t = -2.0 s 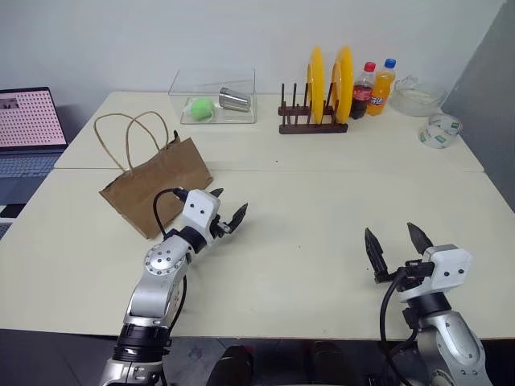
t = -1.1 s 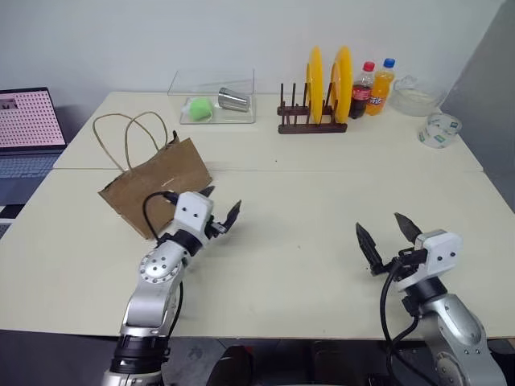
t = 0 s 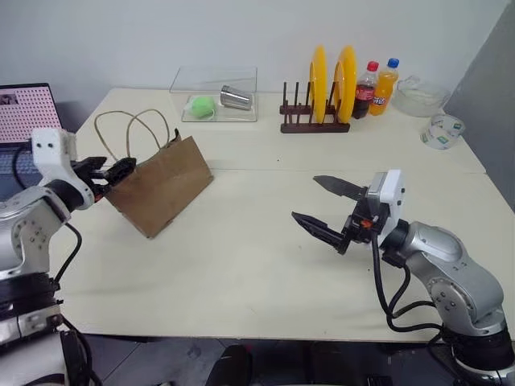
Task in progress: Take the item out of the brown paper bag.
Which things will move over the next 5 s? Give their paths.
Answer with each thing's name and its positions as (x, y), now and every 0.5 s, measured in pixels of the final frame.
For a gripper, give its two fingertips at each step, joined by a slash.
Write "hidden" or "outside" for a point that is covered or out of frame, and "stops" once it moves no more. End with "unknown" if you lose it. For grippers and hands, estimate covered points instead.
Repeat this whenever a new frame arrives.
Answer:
brown paper bag: (156, 183) (156, 183) (153, 183) (159, 166) (208, 157) (249, 150) (261, 155) (274, 160) (279, 163) (272, 167) (271, 167)
left gripper: (107, 158)/(136, 159) (121, 144)/(148, 146) (135, 126)/(141, 128) (169, 96)/(172, 98) (232, 87)/(235, 89) (275, 84)/(278, 88) (285, 92)/(288, 96) (296, 101)/(299, 104) (297, 107)/(301, 115) (279, 106)/(288, 128) (248, 121)/(261, 140)
right gripper: (291, 212)/(313, 178) (291, 223)/(311, 186) (291, 224)/(312, 188) (296, 232)/(318, 196) (304, 235)/(332, 204) (314, 234)/(347, 209) (320, 235)/(354, 212) (326, 235)/(362, 215) (327, 232)/(365, 213) (322, 230)/(359, 210) (313, 221)/(347, 195)

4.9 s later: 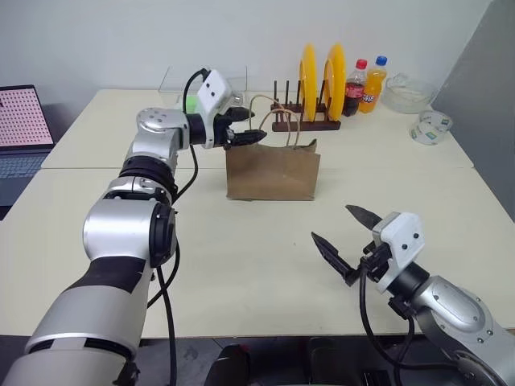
brown paper bag: (271, 167) (271, 167) (271, 167) (267, 167) (263, 175) (267, 207) (272, 215) (274, 219) (274, 214) (274, 211) (274, 208)
left gripper: (255, 114)/(267, 133) (221, 147)/(234, 166) (228, 184)/(244, 206) (236, 189)/(250, 213) (221, 204)/(233, 228) (204, 213)/(207, 241) (238, 241)/(225, 279) (272, 247)/(256, 284) (287, 230)/(280, 244) (290, 216)/(287, 219) (290, 207)/(287, 211)
right gripper: (311, 232)/(345, 206) (321, 176)/(353, 150) (325, 126)/(339, 111) (307, 130)/(314, 116) (291, 159)/(293, 155) (282, 211)/(285, 208) (303, 280)/(308, 249) (310, 313)/(318, 271) (295, 314)/(305, 273) (287, 300)/(296, 271) (286, 280)/(289, 272)

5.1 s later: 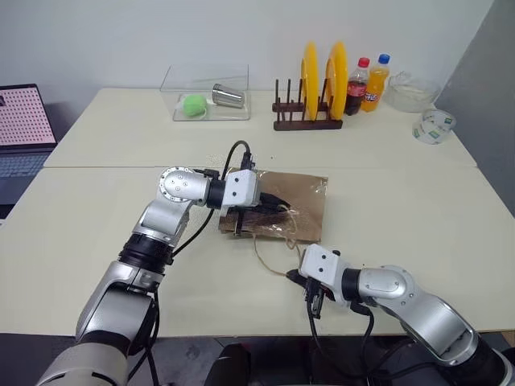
brown paper bag: (274, 207) (279, 192) (276, 189) (274, 187) (275, 197) (277, 188) (279, 193) (277, 193) (276, 191) (272, 184) (267, 173)
white jar with blue label: hidden hidden (279, 195) (278, 194) (279, 199) (280, 195) (277, 196) (277, 196) (275, 195) (270, 188) (259, 149)
left gripper: (291, 205)/(287, 209) (296, 154)/(295, 158) (290, 115)/(289, 119) (291, 110)/(291, 115) (290, 134)/(290, 138) (290, 110)/(290, 115) (293, 104)/(293, 109) (287, 97)/(287, 101) (282, 95)/(282, 100) (274, 96)/(274, 100) (269, 92)/(269, 97)
right gripper: (286, 276)/(287, 273) (287, 273)/(289, 269) (286, 271)/(288, 267) (285, 272)/(291, 257) (296, 273)/(306, 246) (276, 218)/(293, 198) (280, 215)/(295, 188) (284, 211)/(287, 184) (284, 208)/(284, 183) (281, 200)/(278, 175) (259, 171)/(276, 133)

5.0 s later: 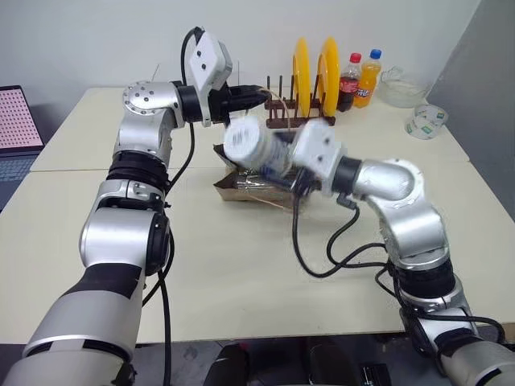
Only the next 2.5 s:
brown paper bag: (267, 173) (266, 172) (265, 172) (266, 172) (266, 169) (264, 161)
white jar with blue label: (259, 149) (381, 140) (381, 190) (374, 197) (374, 191) (373, 191)
left gripper: (269, 92)/(269, 97) (274, 94)/(274, 99) (275, 96)/(275, 100) (271, 97)/(271, 102) (249, 100)/(256, 110) (197, 103)/(223, 124)
right gripper: (259, 171)/(276, 133) (373, 158)/(397, 130) (381, 206)/(392, 176) (363, 214)/(379, 180) (339, 207)/(369, 175) (327, 200)/(363, 177)

